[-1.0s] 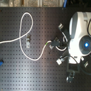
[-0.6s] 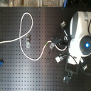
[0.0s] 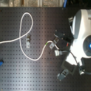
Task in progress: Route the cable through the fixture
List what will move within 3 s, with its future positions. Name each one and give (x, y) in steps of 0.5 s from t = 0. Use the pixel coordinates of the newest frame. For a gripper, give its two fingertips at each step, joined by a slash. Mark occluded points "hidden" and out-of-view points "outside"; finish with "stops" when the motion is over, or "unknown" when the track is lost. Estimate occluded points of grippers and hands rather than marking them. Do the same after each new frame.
robot's right gripper: (71, 47)/(71, 46) (70, 46)/(71, 45) (73, 44)/(74, 44) (75, 43)/(75, 42) (74, 42)/(74, 41) (73, 41)/(74, 41) (73, 41)/(74, 40)

